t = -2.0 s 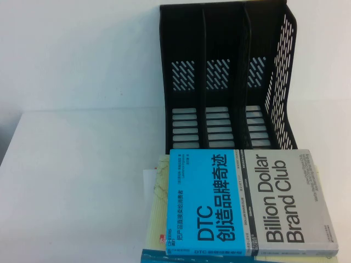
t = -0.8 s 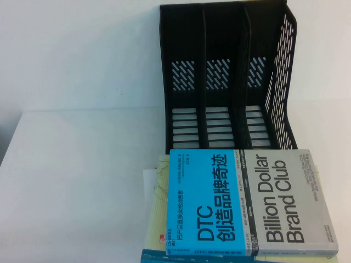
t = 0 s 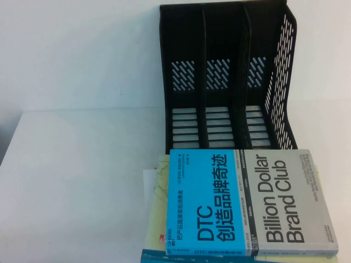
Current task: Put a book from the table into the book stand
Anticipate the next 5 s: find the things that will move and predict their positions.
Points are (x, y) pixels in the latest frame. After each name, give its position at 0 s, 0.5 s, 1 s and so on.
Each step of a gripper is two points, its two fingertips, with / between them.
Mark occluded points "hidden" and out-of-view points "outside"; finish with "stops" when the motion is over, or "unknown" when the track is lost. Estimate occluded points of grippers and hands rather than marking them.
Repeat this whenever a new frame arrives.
blue and grey paperback book: (246, 202) (246, 202) (246, 202) (246, 202) (246, 202) (246, 202) (246, 202) (246, 202) (246, 202) (245, 202) (234, 203)
robot's left gripper: outside (1, 255)/(1, 255) outside outside outside outside (26, 143)/(26, 143) (63, 159)/(63, 159) (97, 176)/(97, 176) (83, 170)/(83, 170) (84, 170)/(84, 170)
robot's right gripper: outside outside outside outside outside outside outside outside (349, 196)/(349, 196) (328, 175)/(328, 175) (294, 183)/(294, 183)

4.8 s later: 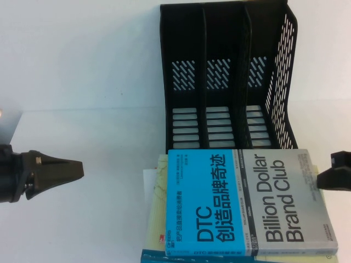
blue and grey paperback book: (245, 202) (218, 206) (200, 209) (196, 210) (196, 210) (187, 204) (118, 125) (113, 97) (128, 87) (139, 77) (149, 55)
robot's left gripper: (84, 170)/(84, 170) (84, 173)/(84, 173) (82, 187)/(86, 182) (116, 218)/(128, 202) (141, 213)/(151, 196) (141, 200)/(145, 194) (75, 109)/(84, 104) (54, 50)/(67, 45) (98, 52)/(113, 51) (115, 38)/(128, 36) (127, 16)/(140, 15)
robot's right gripper: (316, 185)/(316, 185) (277, 187)/(277, 187) (266, 190)/(266, 190) (265, 190)/(265, 190) (265, 189)/(265, 189) (266, 192)/(266, 192) (296, 186)/(296, 186) (302, 182)/(302, 182) (315, 196)/(315, 196) (316, 201)/(316, 201) (316, 201)/(316, 201)

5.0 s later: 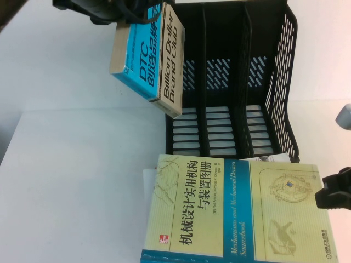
blue and grey paperback book: (149, 55) (162, 67) (169, 78) (177, 88) stops
robot's left gripper: (127, 16)/(140, 15) (146, 38)/(157, 38) (157, 60)/(167, 60) (141, 37)/(165, 39) outside outside (151, 121)/(151, 122) (145, 141)/(145, 141) (129, 149)/(129, 149) outside outside
robot's right gripper: (316, 201)/(316, 201) (316, 202)/(316, 202) (317, 205)/(317, 205) (317, 210)/(317, 210) (335, 188)/(335, 188) outside outside outside stops

